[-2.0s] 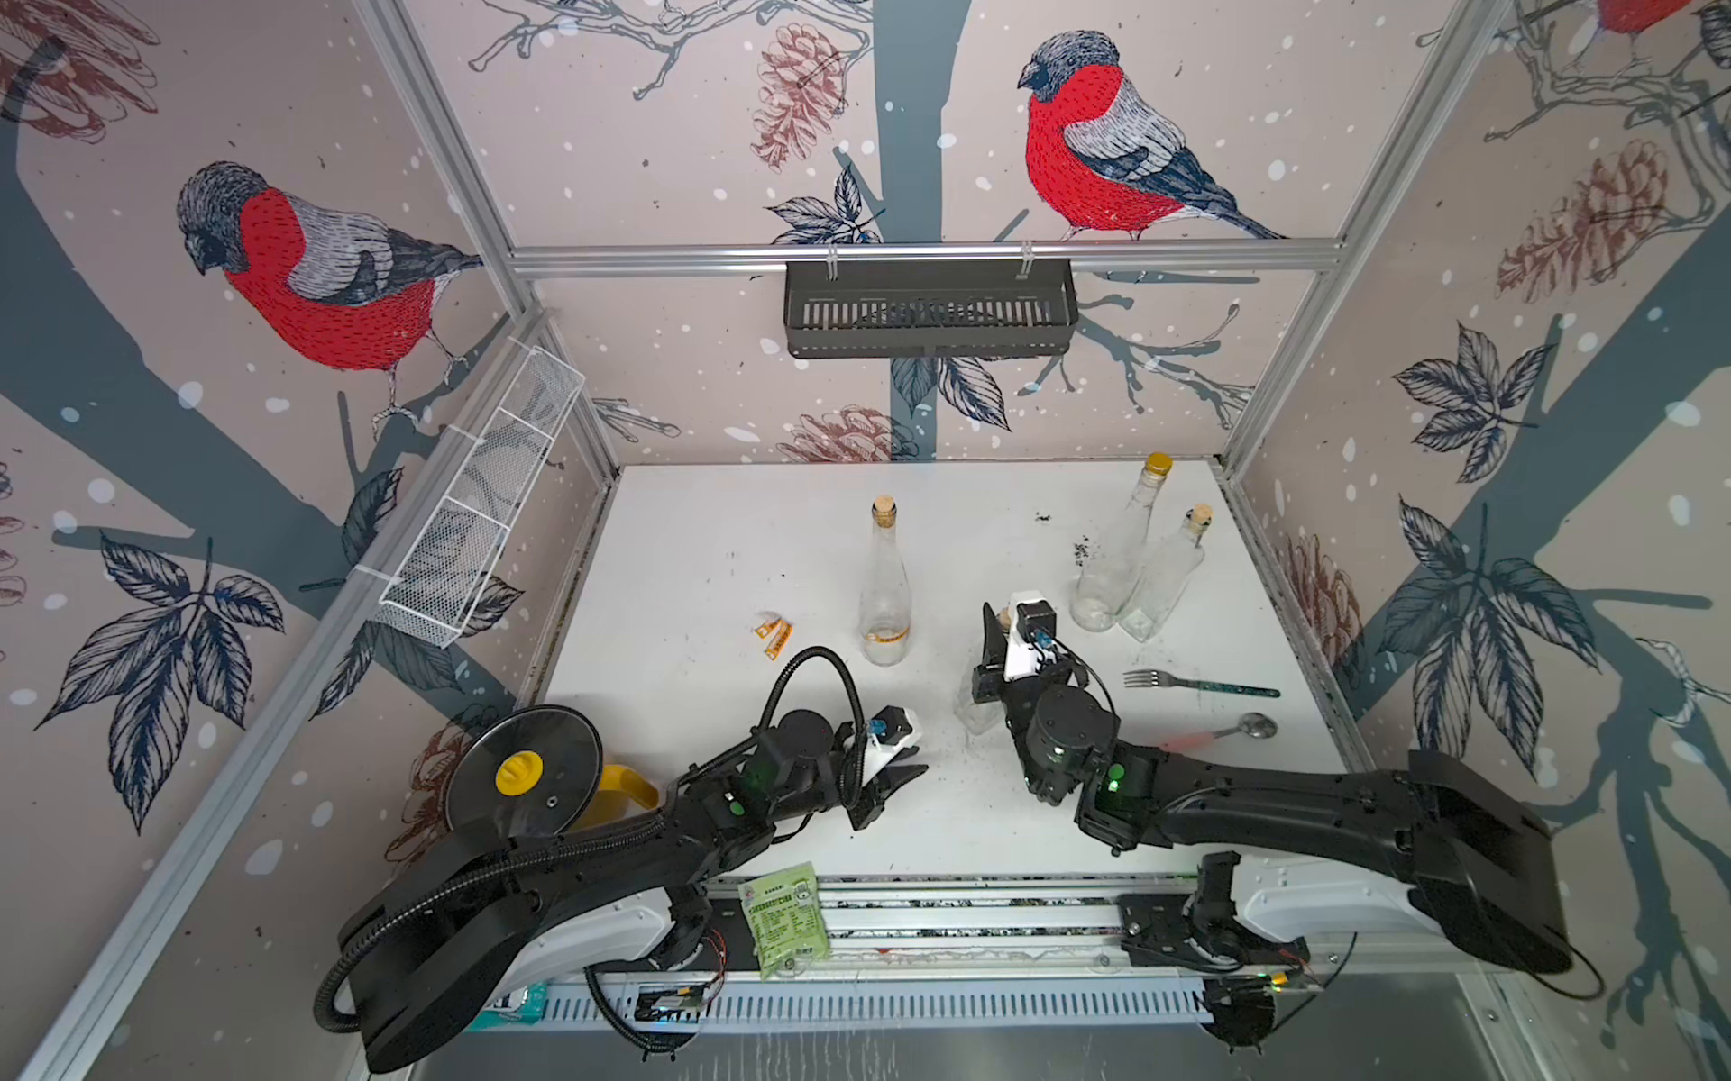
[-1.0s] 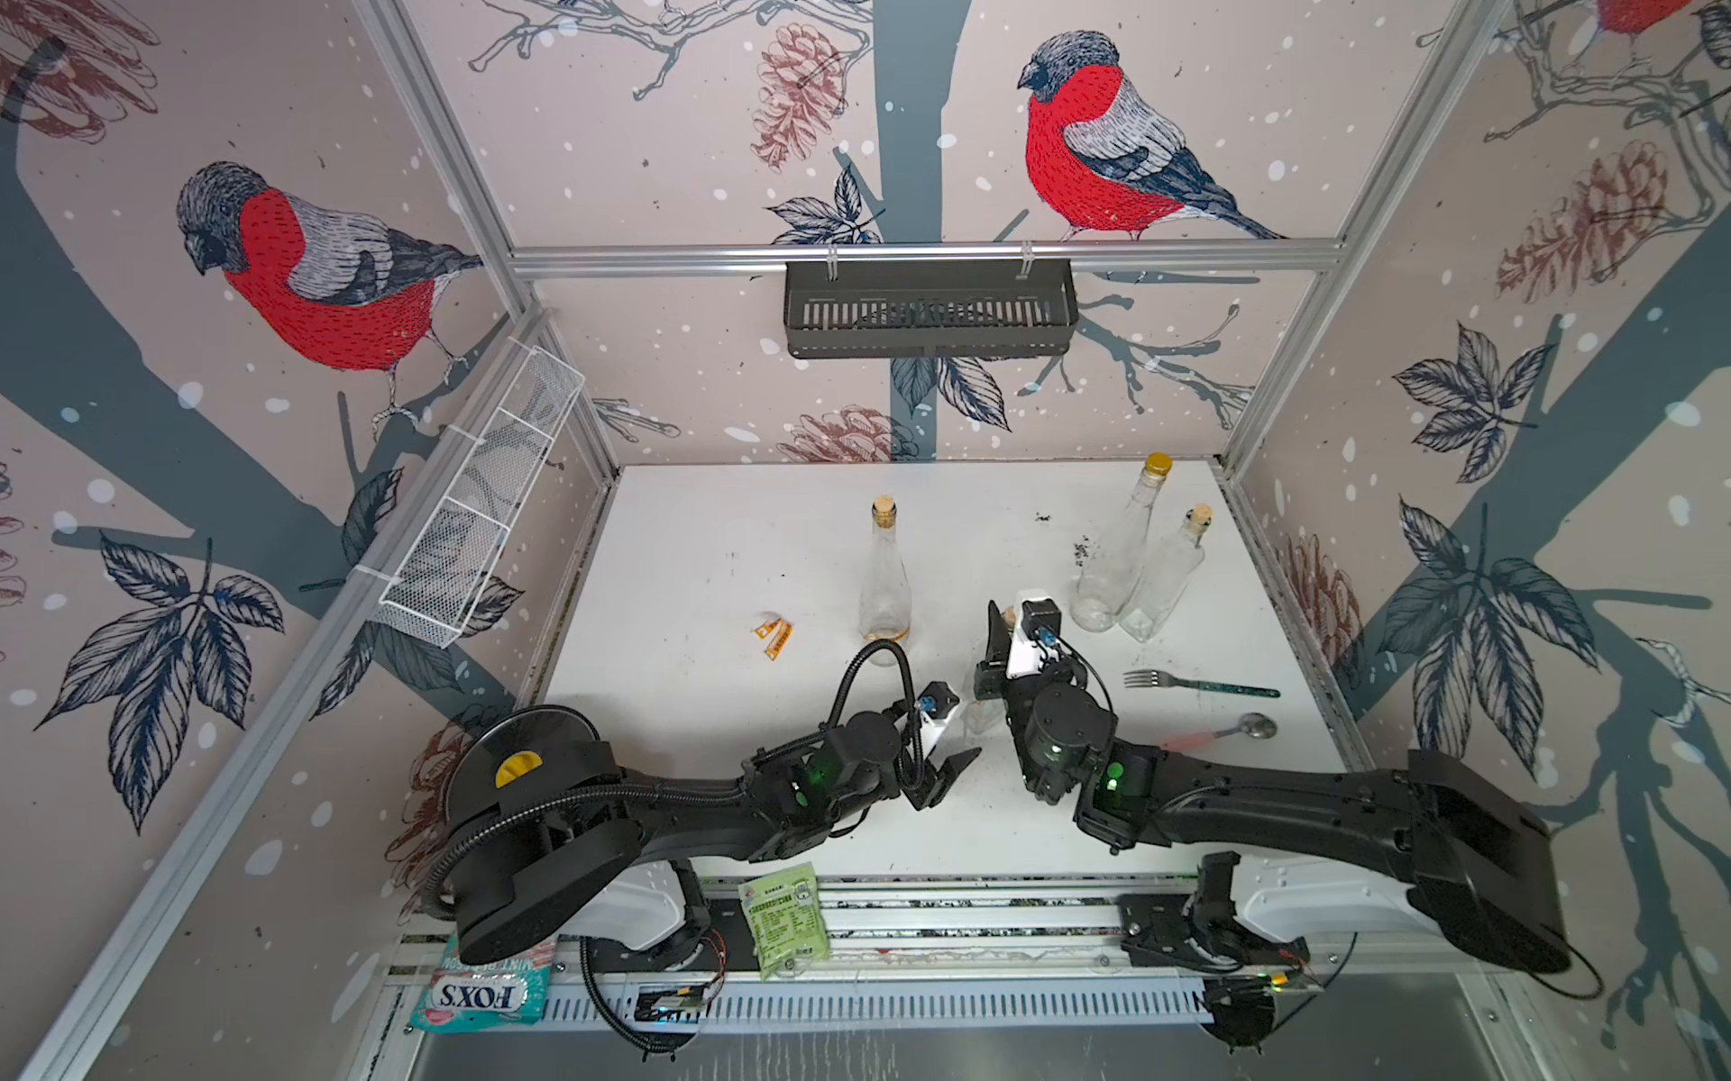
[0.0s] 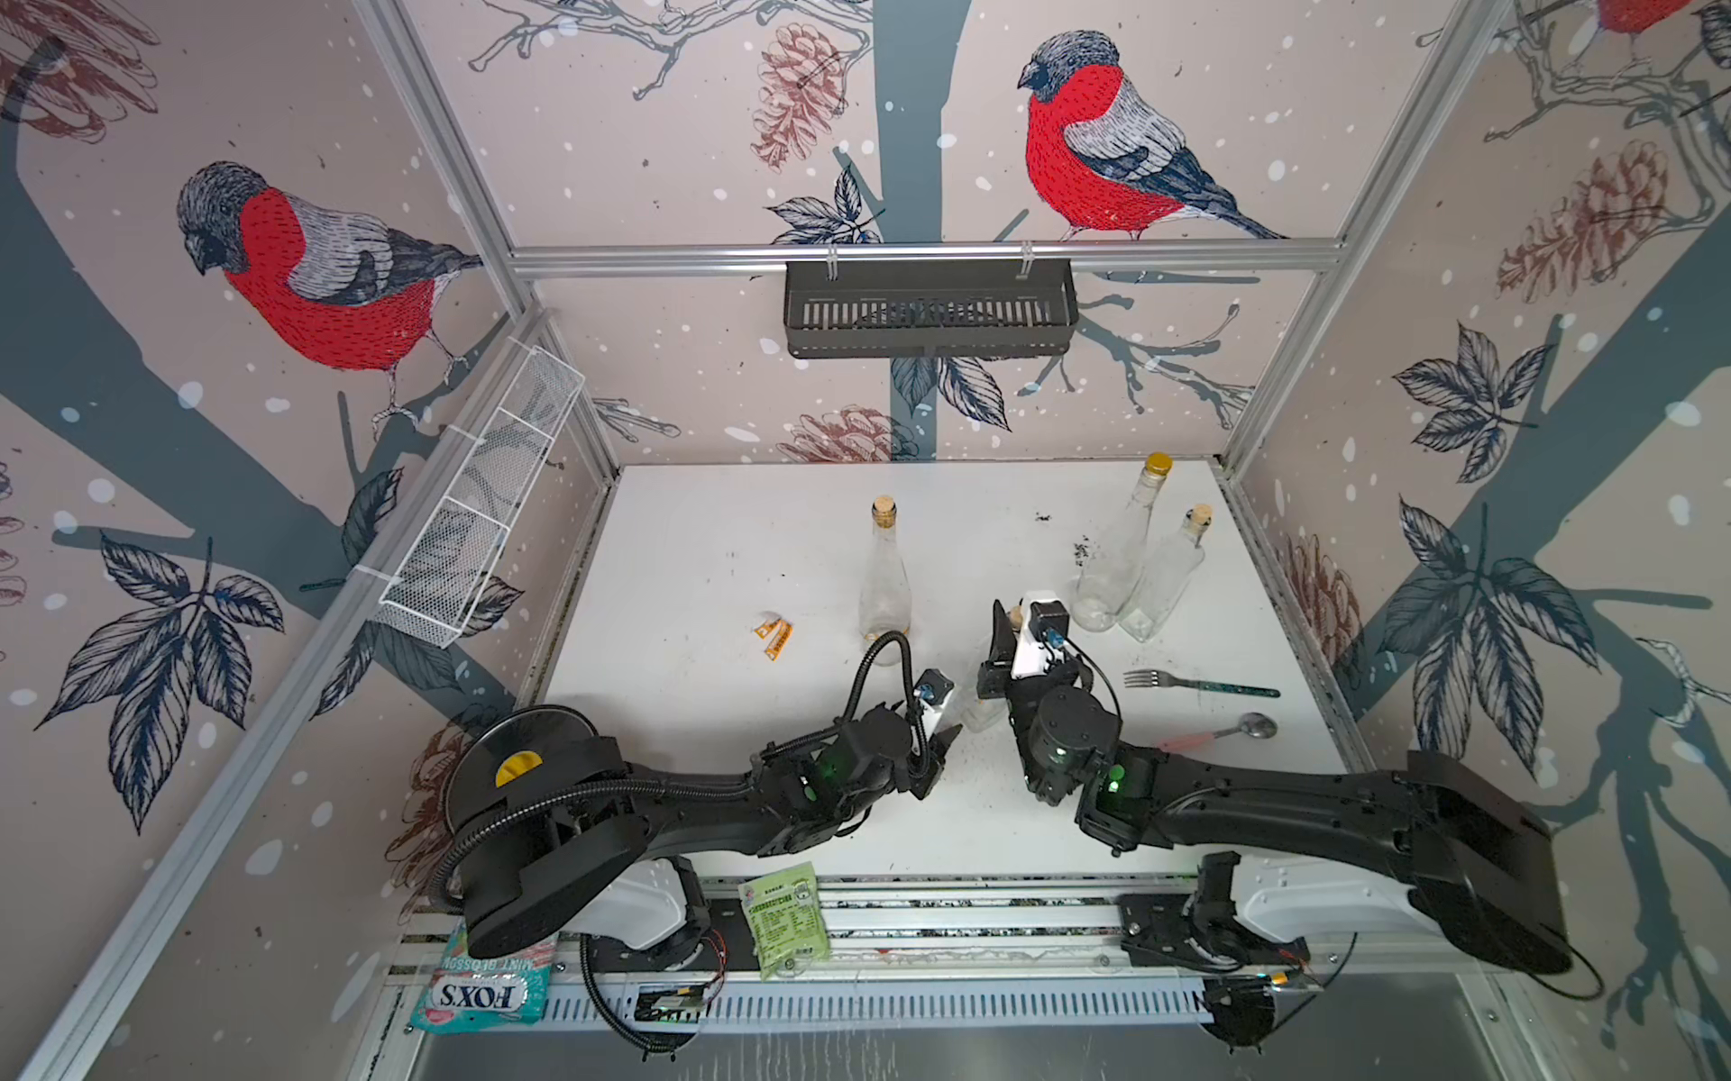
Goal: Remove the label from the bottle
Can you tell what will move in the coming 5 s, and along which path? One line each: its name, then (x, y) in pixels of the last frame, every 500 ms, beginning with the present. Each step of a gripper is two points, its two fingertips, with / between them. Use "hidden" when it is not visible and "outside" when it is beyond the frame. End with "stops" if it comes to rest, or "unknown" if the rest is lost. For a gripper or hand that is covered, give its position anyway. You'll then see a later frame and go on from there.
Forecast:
small corked glass bottle: (993, 678) (993, 678) (993, 678) (995, 673) (1039, 638) (1109, 627) stops
orange label strip: (968, 711) (968, 711) (968, 711) (960, 708) (925, 722) (864, 695) (803, 664) (794, 653) (806, 642) (805, 650) hidden
robot's left gripper: (938, 708)/(959, 727) (936, 710)/(947, 721) (936, 713)/(941, 718) (938, 724)/(940, 726) (907, 731)/(909, 732) (849, 708)/(851, 709) (789, 687)/(791, 687) (782, 675)/(784, 674) (801, 663)/(803, 662) (796, 681)/(798, 680) (777, 676)/(793, 670)
robot's right gripper: (996, 604)/(1017, 603) (995, 604)/(1017, 603) (995, 605)/(1017, 603) (1001, 596)/(1022, 595) (1048, 566)/(1069, 567) (1128, 553)/(1150, 557) (1138, 549)/(1160, 552) (1126, 549)/(1164, 554) (1124, 540)/(1203, 552) (1099, 552)/(1185, 554) (1050, 579)/(1135, 564)

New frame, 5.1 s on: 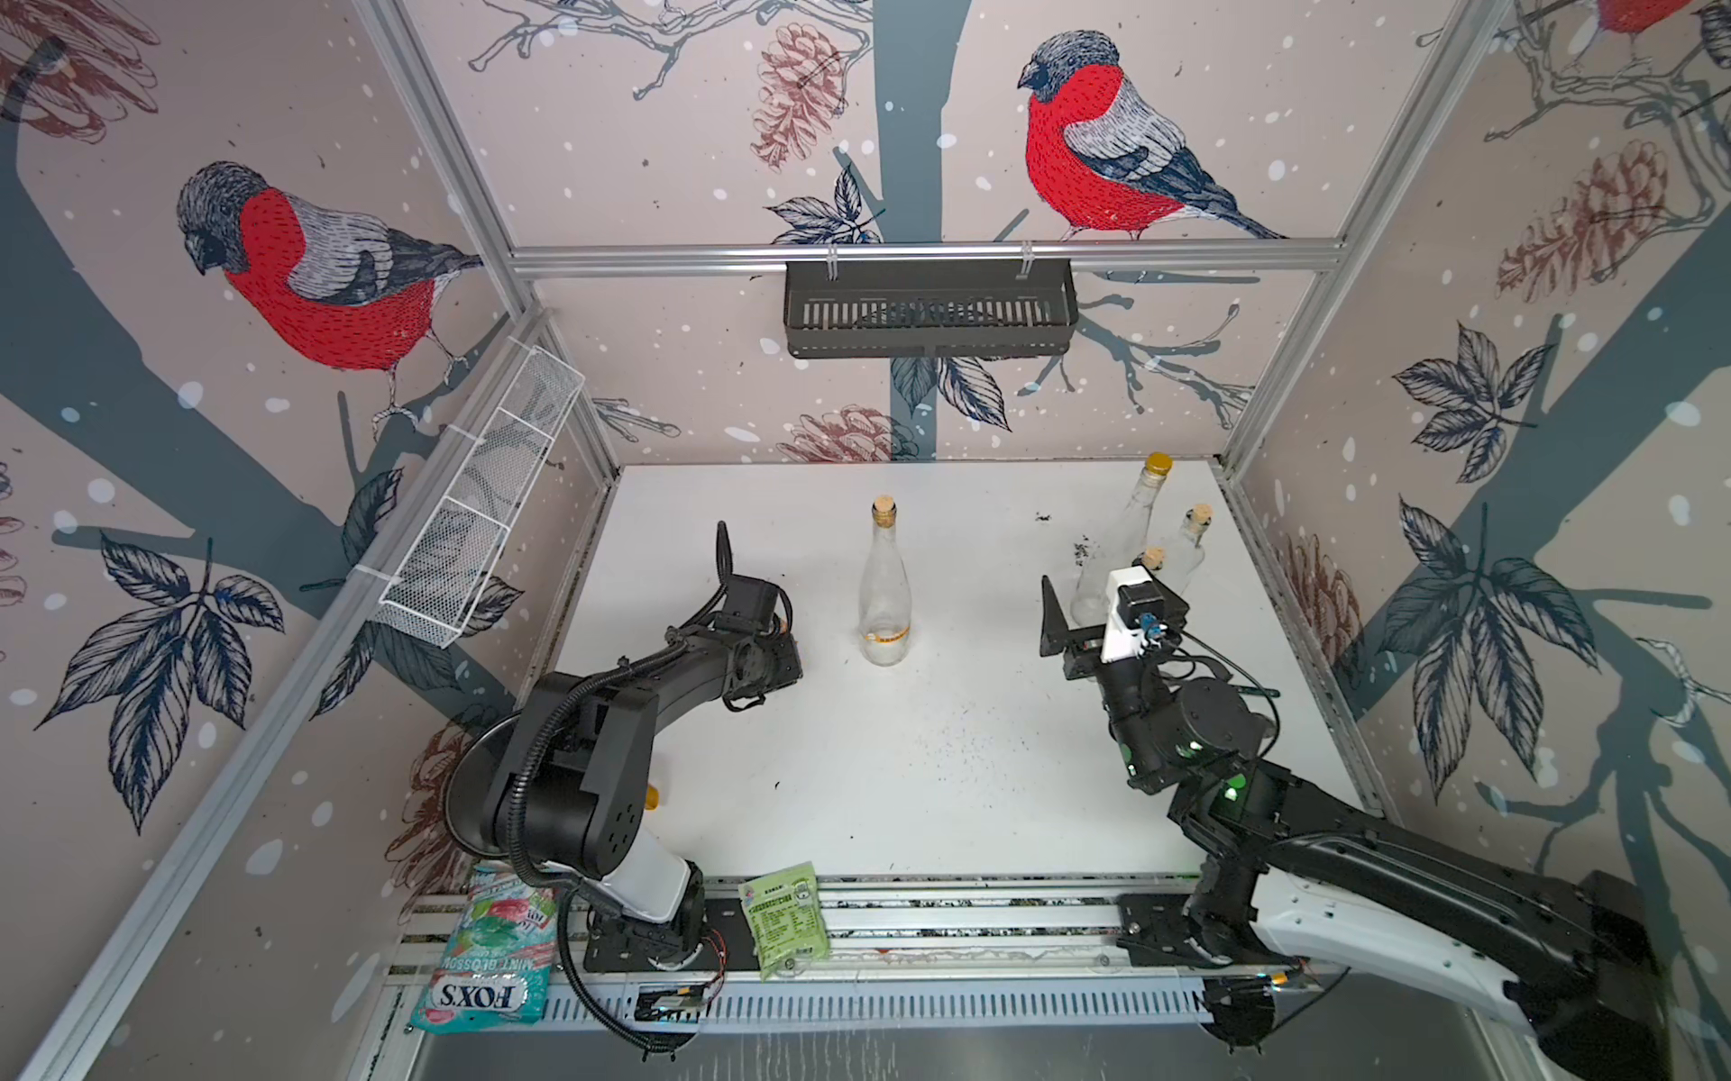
round corked glass bottle: (884, 597) (884, 597) (884, 597) (884, 597) (884, 597) (884, 597) (884, 597) (884, 597) (881, 607) (910, 633) (945, 667)
orange label strip: (884, 635) (884, 635) (884, 635) (884, 635) (884, 635) (884, 635) (884, 635) (884, 635) (883, 645) (913, 674) (946, 707)
robot's left gripper: (771, 676)/(790, 670) (790, 687)/(792, 687) (779, 668)/(781, 668) (766, 670)/(781, 670) (758, 677)/(791, 678) (744, 645)/(813, 647) (765, 633)/(825, 659) (775, 635)/(832, 667) (785, 638)/(838, 676) (803, 627)/(852, 664) (847, 647)/(901, 689)
robot's right gripper: (1045, 578)/(1130, 563) (1017, 586)/(1099, 562) (1018, 588)/(1099, 563) (1022, 592)/(1103, 566) (1010, 589)/(1092, 559) (943, 586)/(1002, 534) (861, 568)/(908, 513) (849, 534)/(888, 497) (863, 533)/(873, 520) (877, 556)/(891, 539) (935, 585)/(950, 570)

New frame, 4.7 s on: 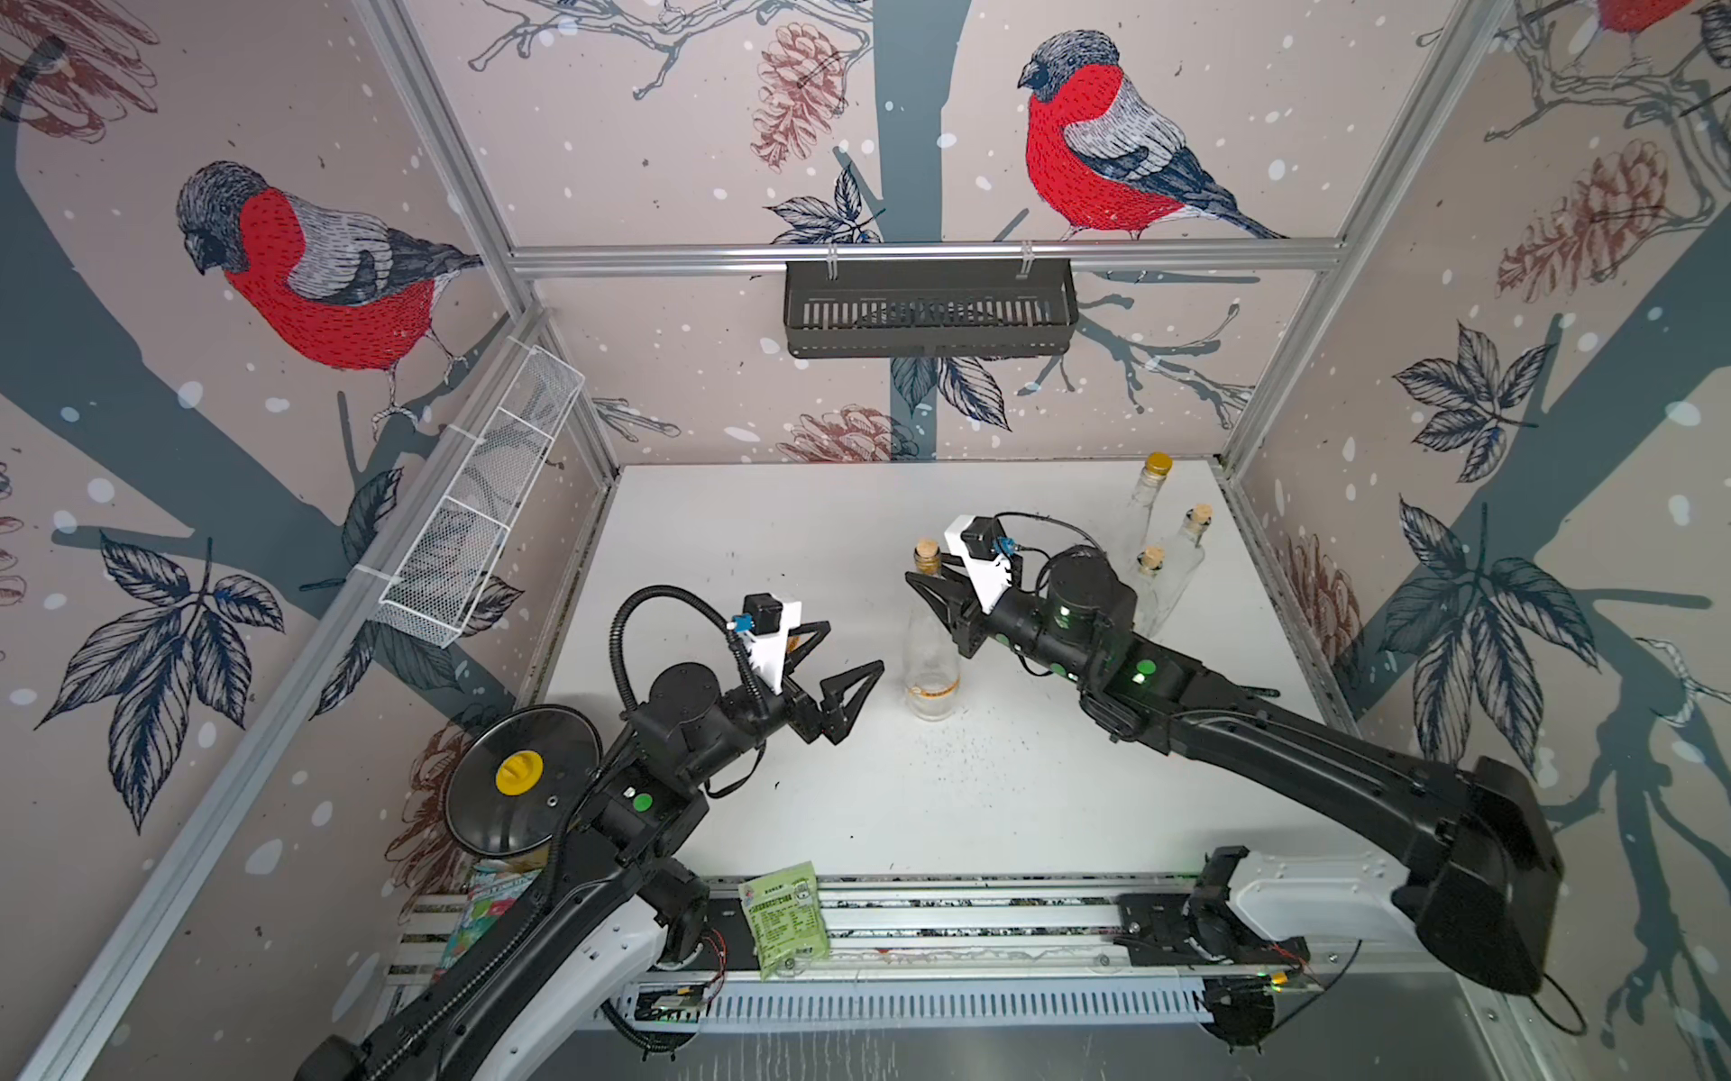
round corked glass bottle: (930, 646) (955, 681) (944, 690) (934, 697) (929, 697) (928, 697) (928, 694) (927, 690) (926, 685) stops
orange label strip: (933, 689) (955, 719) (941, 728) (928, 736) (921, 738) (920, 738) (920, 737) (920, 734) (920, 729) stops
robot's left gripper: (831, 625)/(881, 664) (851, 668)/(902, 717) (874, 700)/(912, 763) (889, 719)/(916, 772) (894, 726)/(913, 764) (898, 724)/(911, 750) (899, 722)/(911, 744) (902, 727)/(907, 737) stops
robot's right gripper: (908, 574)/(922, 558) (941, 604)/(956, 588) (932, 632)/(946, 614) (927, 647)/(941, 628) (920, 648)/(935, 630) (919, 648)/(935, 629) (919, 645)/(936, 627) (919, 642)/(936, 625) (919, 636)/(937, 620) (922, 630)/(941, 615) (937, 616)/(959, 605)

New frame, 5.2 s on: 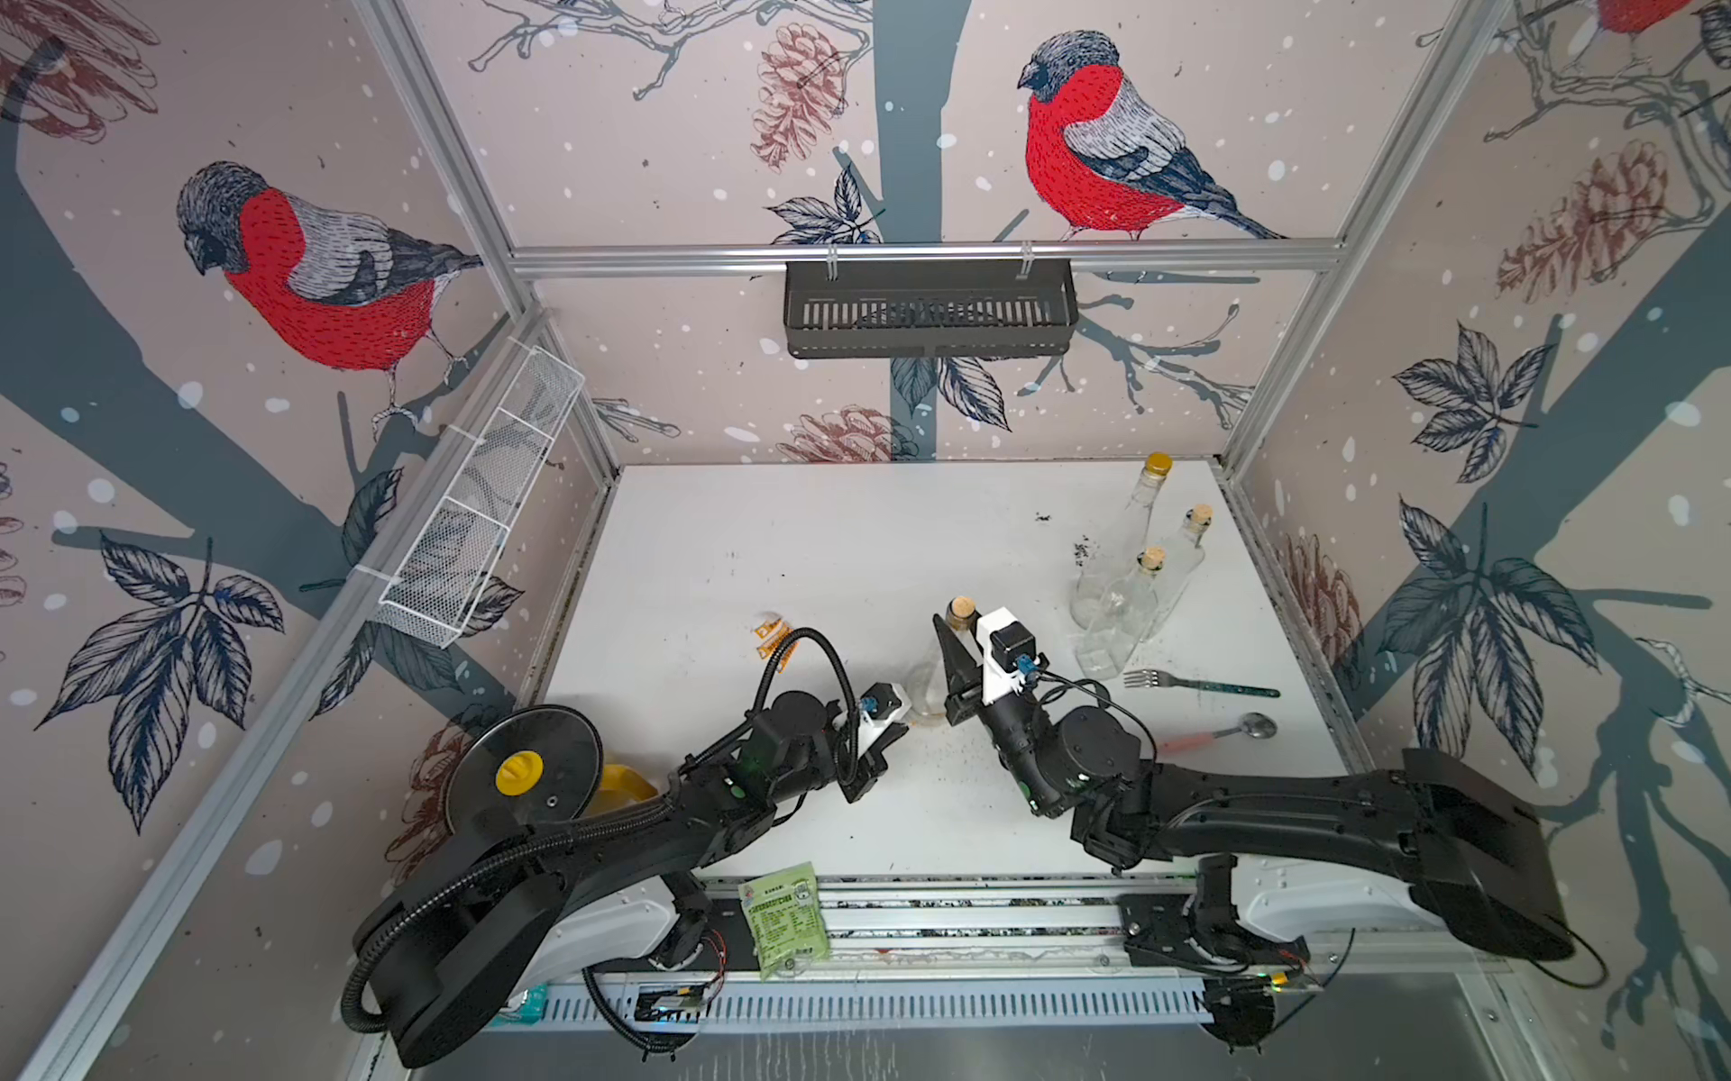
robot's right gripper: (938, 614)/(960, 604) (929, 619)/(951, 608) (907, 625)/(977, 588) (914, 627)/(973, 575) (904, 609)/(948, 566) (913, 595)/(928, 581) (920, 594)/(937, 580) (937, 588)/(955, 576) (948, 584)/(967, 574) (953, 582)/(973, 572) (962, 578)/(983, 570)

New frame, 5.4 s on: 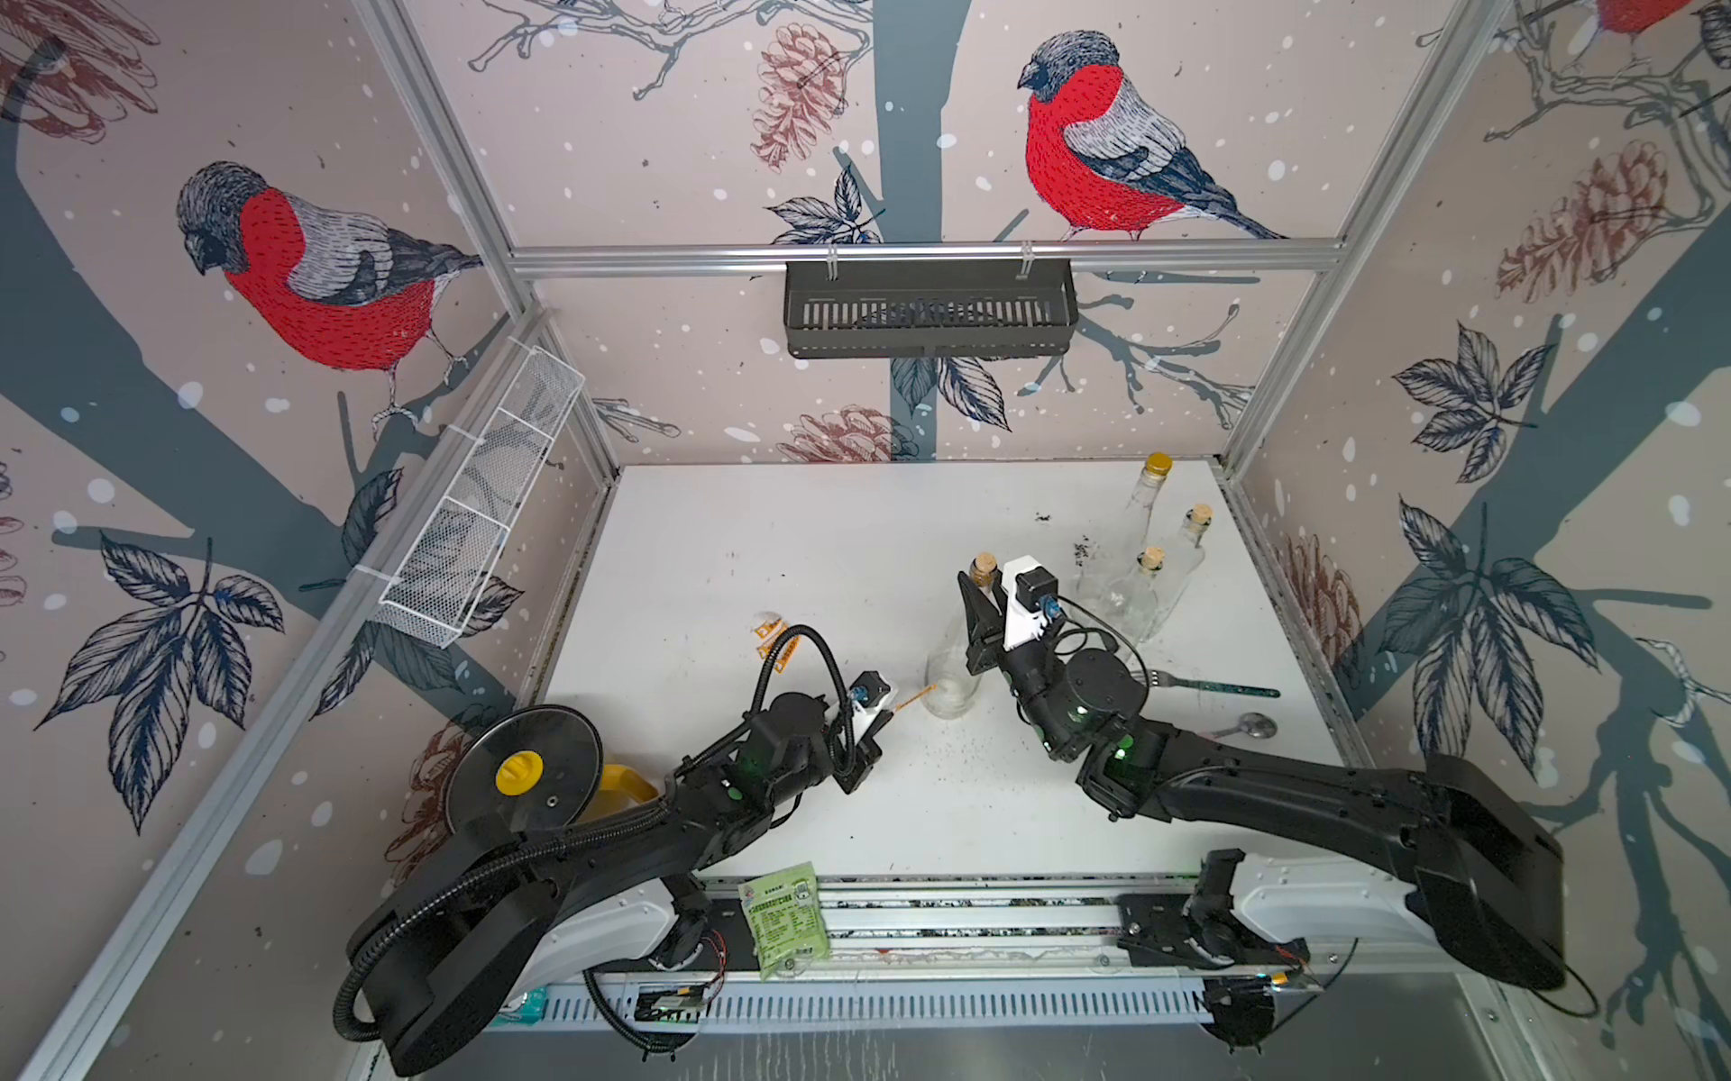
round corked glass bottle: (957, 651) (957, 647) (988, 616) (1014, 595) (1020, 595) (1039, 586) stops
orange label strip: (906, 700) (908, 704) (917, 658) (868, 643) (820, 662) (814, 668) hidden (809, 670) (811, 681) (799, 684) (778, 684)
robot's left gripper: (889, 713)/(891, 715) (889, 714)/(891, 716) (900, 662)/(902, 664) (848, 659)/(851, 659) (804, 681)/(806, 681) (800, 689)/(802, 689) (798, 685)/(802, 683) (794, 678)/(797, 676) (797, 696)/(799, 695) (784, 695)/(787, 694) (753, 699)/(767, 697)
robot's right gripper: (963, 573)/(983, 566) (950, 575)/(971, 567) (979, 544)/(1000, 538) (1013, 523)/(1034, 518) (1019, 523)/(1040, 517) (1041, 511)/(1063, 508) (1027, 515)/(1083, 507) (1009, 520)/(1078, 502) (963, 564)/(1032, 528) (956, 617)/(1020, 572) (964, 650)/(1025, 602)

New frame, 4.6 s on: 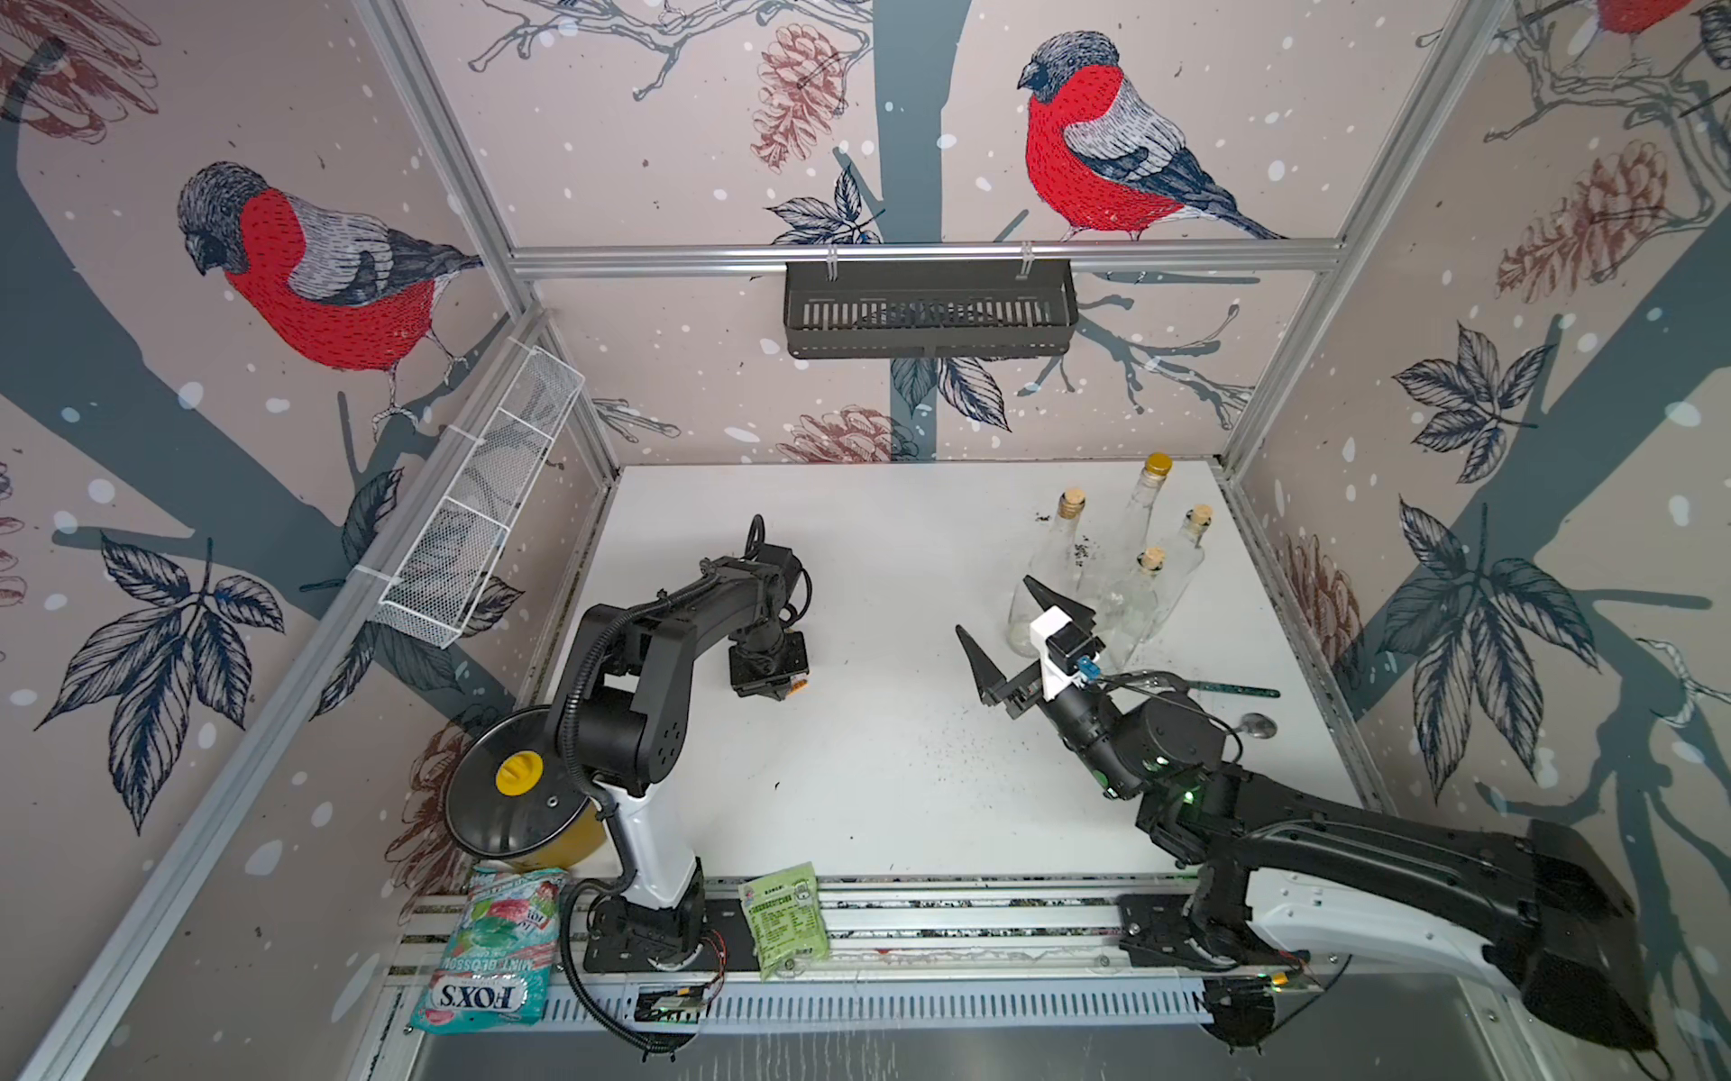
robot's left gripper: (780, 696)/(782, 695) (744, 701)/(761, 700) (725, 686)/(762, 687) (698, 627)/(774, 625) (682, 621)/(753, 613) (663, 632)/(732, 623) (664, 609)/(732, 600) stops
robot's right gripper: (959, 626)/(1023, 580) (965, 653)/(1026, 604) (963, 663)/(1025, 611) (967, 690)/(1027, 625) (1010, 691)/(1077, 646) (1057, 658)/(1136, 632) (1108, 613)/(1190, 607) (1119, 569)/(1178, 564) (1117, 566)/(1136, 560) (1107, 566)/(1123, 560) (1109, 567)/(1150, 557)

